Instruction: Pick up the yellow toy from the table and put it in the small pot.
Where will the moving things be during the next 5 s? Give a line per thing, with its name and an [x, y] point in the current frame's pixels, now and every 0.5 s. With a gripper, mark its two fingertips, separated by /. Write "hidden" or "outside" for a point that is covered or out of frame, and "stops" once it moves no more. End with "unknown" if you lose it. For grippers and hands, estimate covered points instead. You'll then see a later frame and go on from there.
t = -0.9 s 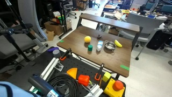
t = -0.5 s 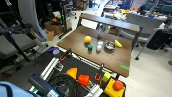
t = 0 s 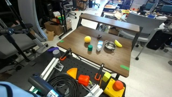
yellow toy ball: [88, 39] [88, 39] [88, 39] [88, 39] [88, 39] [88, 39] [91, 37] [99, 37] [109, 41] [111, 42] [111, 43]
gripper: [91, 7]/[76, 8] [90, 8]/[76, 8] [91, 20]/[81, 15] [91, 33]/[85, 29] [89, 41]/[84, 36] [90, 42]/[86, 39] [90, 39]/[88, 38] [100, 38]/[99, 37] [110, 43]/[109, 42] [111, 45]/[111, 44] [112, 46]/[111, 45]

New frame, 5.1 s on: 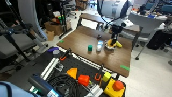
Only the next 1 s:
gripper: [112, 46]/[111, 45] [112, 46]/[111, 42] [112, 45]/[112, 40]

